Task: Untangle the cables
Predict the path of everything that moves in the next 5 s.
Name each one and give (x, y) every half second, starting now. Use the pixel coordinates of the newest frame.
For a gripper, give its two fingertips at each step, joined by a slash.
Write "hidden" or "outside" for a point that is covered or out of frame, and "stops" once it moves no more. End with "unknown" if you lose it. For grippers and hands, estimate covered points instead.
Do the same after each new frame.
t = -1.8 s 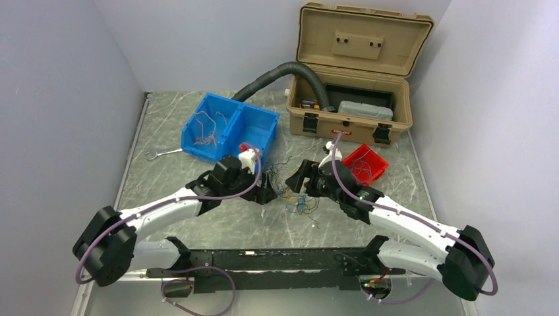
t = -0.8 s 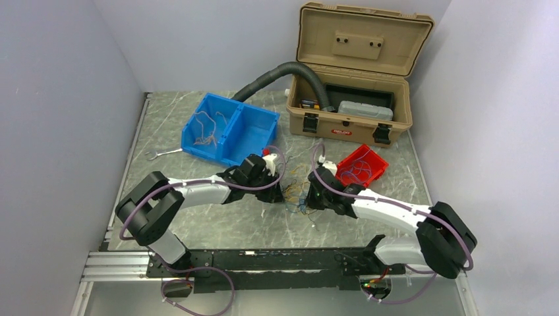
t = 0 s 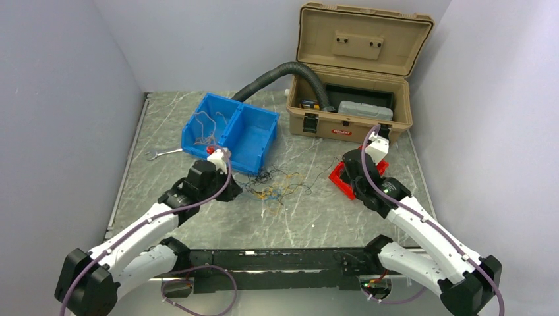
orange cable: (279, 190) (281, 189) (271, 197) (264, 202) (263, 203) (263, 202) (281, 191) (278, 192) (284, 204) stops
blue cable: (266, 196) (255, 197) (256, 202) (256, 204) (255, 204) (253, 203) (254, 197) (253, 195) (255, 190) (270, 184) (283, 180)
bunched black cable: (262, 180) (258, 182) (256, 183) (254, 184) (252, 184) (250, 185) (244, 182) (226, 183) (220, 185) stops
thin black cable: (306, 182) (308, 180) (289, 198) (277, 210) (277, 213) (280, 211) (301, 193) (309, 189) (315, 186) (315, 173) (315, 163)
robot's left gripper: (241, 189)/(241, 189) (227, 193)/(227, 193) (234, 197)/(234, 197) (235, 195)/(235, 195) (235, 195)/(235, 195) (234, 195)/(234, 195) (214, 190)/(214, 190) (198, 191)/(198, 191) (200, 190)/(201, 190) (230, 180)/(249, 184) (263, 168)/(278, 181)
robot's right gripper: (348, 167)/(349, 168) (355, 164)/(355, 165) (301, 200)/(302, 200) (273, 201)/(291, 194) (280, 209)/(293, 205) (281, 205)/(284, 203) (330, 189)/(330, 189) (358, 179)/(358, 179) (375, 171)/(375, 171) (341, 149)/(341, 149) (338, 115)/(338, 115)

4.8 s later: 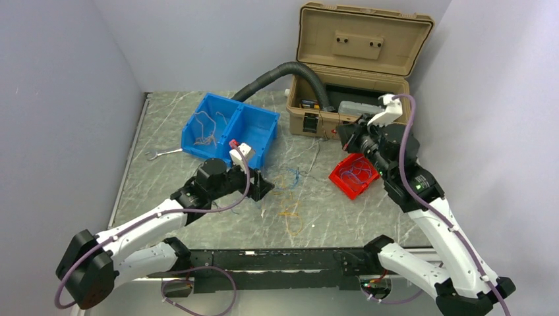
orange cable: (288, 205) (289, 206) (290, 207) (290, 208) (284, 205) (252, 170) (228, 138) (216, 122) (209, 116) (208, 131) (208, 132)
blue cable: (281, 181) (287, 178) (292, 175) (296, 174) (294, 182) (280, 197) (273, 199) stops
thin black cable: (314, 164) (317, 160) (319, 157) (321, 155) (322, 160) (319, 174) (312, 179) (307, 182) stops
robot's left gripper: (258, 173)/(273, 185) (270, 176)/(286, 190) (275, 198)/(295, 213) (277, 206)/(297, 221) (286, 209)/(286, 209) (244, 173)/(244, 173) (206, 129)/(206, 129) (199, 101)/(199, 101) (208, 104)/(208, 104) (218, 131)/(220, 130) (194, 121)/(218, 117)
robot's right gripper: (338, 126)/(338, 126) (336, 110)/(337, 110) (341, 117)/(341, 117) (345, 118)/(345, 118) (346, 124)/(347, 124) (339, 142)/(339, 142) (323, 156)/(323, 156) (317, 159)/(317, 159) stops

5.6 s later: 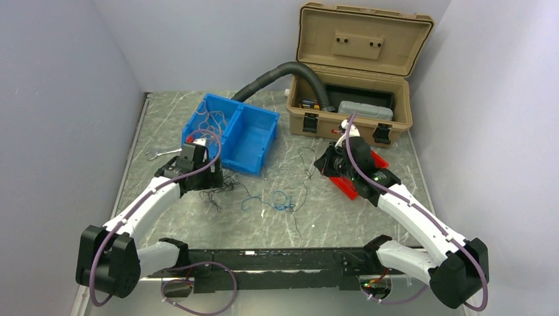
bunched black cable: (219, 186) (219, 187) (219, 189) (219, 189) (218, 189) (215, 189) (214, 189) (214, 189) (212, 189) (226, 166) (239, 147)
thin black cable: (304, 187) (303, 193) (301, 198) stops
robot's left gripper: (199, 185)/(222, 183) (216, 190)/(216, 190) (233, 177)/(233, 177) (205, 174)/(229, 182) (201, 188)/(226, 189) (219, 187)/(219, 187) (197, 173)/(224, 177) (203, 177)/(225, 174) (209, 175)/(209, 175) (212, 148)/(212, 148) (242, 119)/(242, 119)
robot's right gripper: (316, 163)/(316, 163) (308, 163)/(322, 164) (287, 168)/(302, 163) (271, 177)/(285, 166) (275, 174)/(289, 164) (276, 176)/(290, 165) (267, 184)/(281, 173) (269, 180)/(282, 168) (272, 182)/(287, 172) (273, 190)/(289, 182) (283, 179)/(301, 172)

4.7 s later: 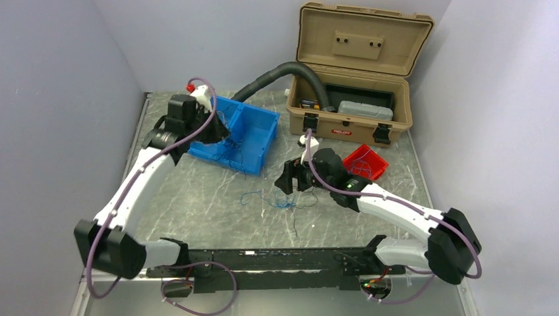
blue cable: (270, 200) (270, 200) (270, 200) (270, 200) (270, 200) (273, 201) (279, 203) (272, 196) (255, 196) (260, 193) (282, 197)
bunched black cable: (233, 155) (244, 141) (250, 150) stops
thin black cable: (301, 203) (301, 203) (301, 203) (301, 203) (301, 203) (295, 201) (298, 200) (315, 193) (324, 191) (318, 193) (307, 185)
robot's left gripper: (230, 133)/(230, 133) (244, 119)/(244, 119) (245, 137)/(253, 139) (244, 144)/(267, 153) (249, 189)/(271, 190) (261, 196)/(276, 191) (260, 196)/(260, 196) (222, 186)/(222, 186) (171, 187)/(171, 187) (181, 180)/(185, 177) (231, 183)/(250, 187)
robot's right gripper: (276, 183)/(292, 175) (287, 175)/(305, 168) (292, 178)/(312, 175) (299, 184)/(322, 184) (303, 192)/(323, 201) (306, 199)/(307, 199) (312, 197)/(312, 197) (348, 186)/(349, 187) (359, 187)/(359, 188) (346, 183)/(346, 183) (324, 170)/(325, 170)

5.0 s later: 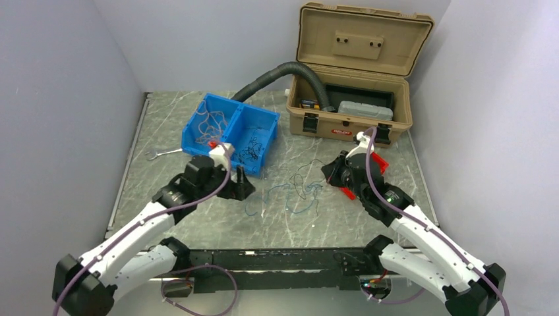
blue cable: (284, 197) (284, 182) (288, 173) (290, 169) (288, 172) (284, 175) (253, 201) (235, 211) (213, 221) (204, 219) (203, 219)
thin black cable: (306, 184) (301, 157) (303, 143) (304, 134) (303, 134) (316, 138) (378, 160) (334, 160) (297, 167) (267, 147) (261, 143)
robot's left gripper: (235, 184)/(254, 188) (264, 177)/(279, 189) (274, 168)/(286, 182) (294, 153)/(305, 169) (305, 158)/(313, 171) (317, 163)/(317, 163) (274, 186)/(274, 186) (262, 182)/(262, 182) (235, 180)/(235, 180) (219, 174)/(219, 174) (214, 177)/(214, 177)
robot's right gripper: (324, 167)/(324, 167) (322, 138)/(322, 138) (327, 113)/(327, 114) (323, 110)/(323, 110) (321, 111)/(322, 111) (328, 108)/(328, 109) (405, 114)/(405, 115) (345, 135)/(345, 135) (311, 148)/(311, 148) (279, 120)/(280, 120) (260, 109)/(260, 109)

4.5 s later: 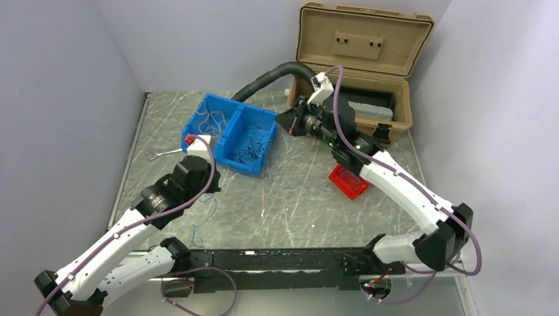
blue cable: (204, 219) (203, 219) (203, 219) (223, 197) (252, 170) (248, 194) (248, 194) (246, 194) (243, 195) (244, 194) (264, 186)
robot's left gripper: (219, 174)/(219, 174) (214, 177)/(214, 177) (213, 176)/(213, 176) (242, 159)/(242, 159) (271, 144)/(271, 144) (262, 174)/(273, 178) (218, 170)/(241, 172) (208, 195)/(229, 187) (209, 195)/(226, 184) (208, 194)/(225, 183) (206, 191)/(223, 181)
robot's right gripper: (276, 117)/(276, 117) (258, 109)/(259, 109) (252, 104)/(268, 112) (283, 128)/(301, 129) (301, 148)/(320, 144) (293, 165)/(312, 160) (267, 189)/(287, 183) (257, 189)/(278, 186) (240, 191)/(262, 182) (252, 185)/(253, 185) (268, 183)/(269, 183)

